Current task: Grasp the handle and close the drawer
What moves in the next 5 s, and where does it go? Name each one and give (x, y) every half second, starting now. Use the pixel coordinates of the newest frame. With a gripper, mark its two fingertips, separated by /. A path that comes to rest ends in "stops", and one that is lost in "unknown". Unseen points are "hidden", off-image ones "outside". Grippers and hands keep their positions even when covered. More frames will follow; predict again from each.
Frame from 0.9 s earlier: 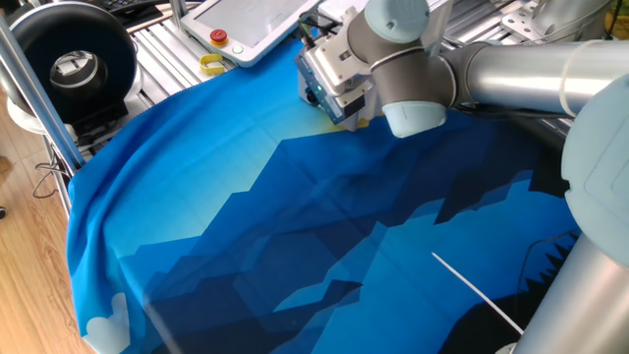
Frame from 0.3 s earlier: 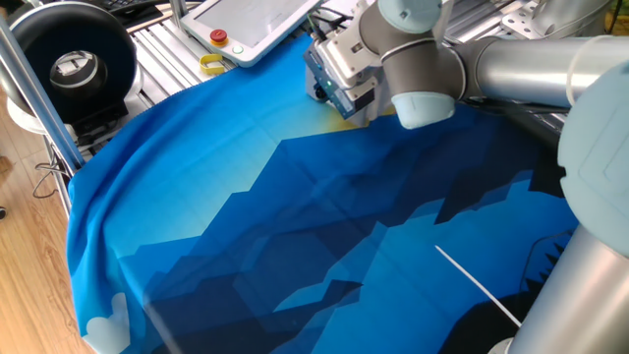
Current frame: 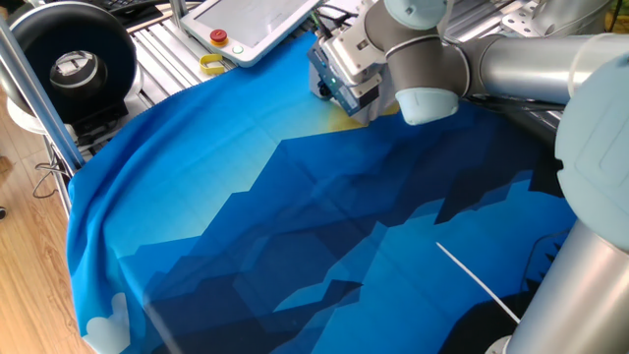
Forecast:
white drawer with black knob: (360, 81) (364, 78) (365, 78) (366, 78) (366, 78) (370, 79) stops
gripper: (322, 85)/(320, 82) (333, 80)/(331, 78) (343, 84)/(341, 82) (338, 87)/(336, 84) (328, 85)/(326, 83) (354, 91)/(352, 89) (338, 102)/(309, 73) (321, 94)/(287, 58) (274, 64)/(272, 61) (276, 88)/(277, 85) (275, 97)/(279, 96)

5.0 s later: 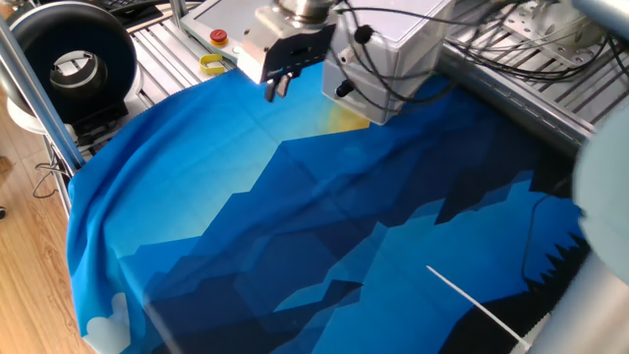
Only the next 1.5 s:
gripper: (274, 97)/(278, 96) (304, 97)/(307, 96) (305, 90)/(308, 89) (301, 101)/(305, 100)

